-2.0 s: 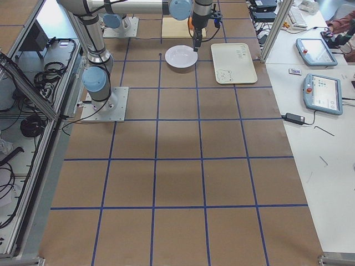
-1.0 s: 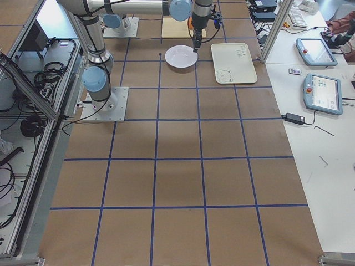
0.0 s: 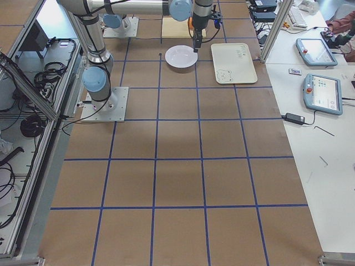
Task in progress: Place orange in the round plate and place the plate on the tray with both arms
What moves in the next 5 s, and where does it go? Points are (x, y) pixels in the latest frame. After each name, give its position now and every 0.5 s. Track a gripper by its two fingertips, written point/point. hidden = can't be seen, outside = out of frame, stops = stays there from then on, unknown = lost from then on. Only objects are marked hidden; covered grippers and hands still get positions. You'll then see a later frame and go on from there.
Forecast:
orange: (192, 24) (192, 24) (192, 24) (192, 23) (192, 23) hidden hidden (181, 52) (181, 53) (181, 54) hidden
left gripper: outside (193, 25)/(192, 21) (193, 25)/(192, 21) (193, 25)/(192, 21) (191, 22)/(190, 18) (185, 19)/(184, 14) (184, 35)/(183, 30) (183, 50)/(182, 46) outside outside outside
right gripper: (196, 52)/(195, 48) (196, 52)/(195, 48) (196, 52)/(195, 48) (196, 52)/(195, 48) (196, 52)/(195, 48) (196, 53)/(195, 49) (197, 55)/(196, 51) (198, 57)/(197, 53) (198, 61)/(197, 57) (198, 66)/(197, 62) (199, 72)/(199, 68)

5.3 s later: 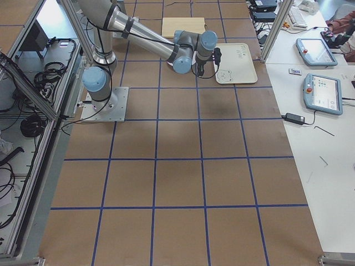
white round plate: (181, 57) (181, 57) (181, 57) (181, 57) (181, 57) (184, 56) (197, 53) (210, 50) (221, 52) (230, 56) (232, 57)
right gripper: (200, 76)/(200, 71) (196, 75)/(195, 70) (191, 74)/(191, 69) (190, 72)/(190, 69) (189, 71)/(188, 68) (191, 70)/(191, 67) (205, 67)/(204, 64) (219, 63)/(218, 61) (228, 65)/(227, 63) (235, 69)/(234, 67) (234, 69)/(234, 66)

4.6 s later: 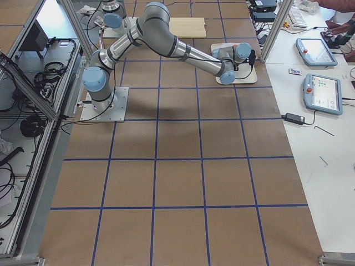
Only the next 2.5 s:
right gripper: (236, 70)/(236, 68) (234, 68)/(233, 65) (231, 66)/(230, 62) (227, 63)/(226, 59) (217, 57)/(216, 52) (207, 50)/(207, 46)

